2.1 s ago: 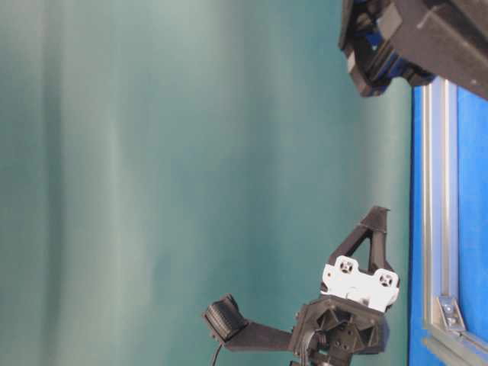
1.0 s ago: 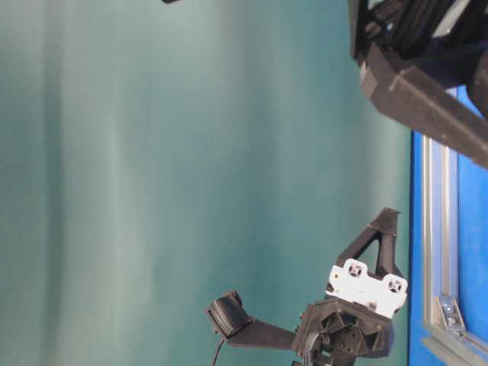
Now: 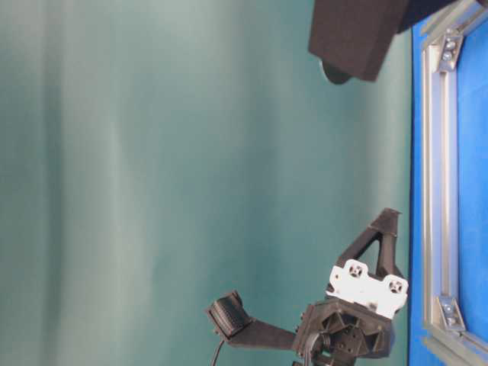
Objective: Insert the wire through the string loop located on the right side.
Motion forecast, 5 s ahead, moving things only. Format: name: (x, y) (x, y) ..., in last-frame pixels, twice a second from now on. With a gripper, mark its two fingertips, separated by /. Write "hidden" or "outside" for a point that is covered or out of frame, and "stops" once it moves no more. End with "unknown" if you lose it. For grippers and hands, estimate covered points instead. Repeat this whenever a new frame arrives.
left gripper: (396, 211)/(393, 210) (397, 213)/(395, 212) (398, 214)/(396, 213) (397, 216)/(394, 214) (396, 217)/(393, 215) (396, 217)/(393, 215) (396, 217)/(393, 215) (396, 217)/(394, 216) (397, 219)/(395, 218) (398, 221)/(396, 220) (399, 223)/(396, 221)

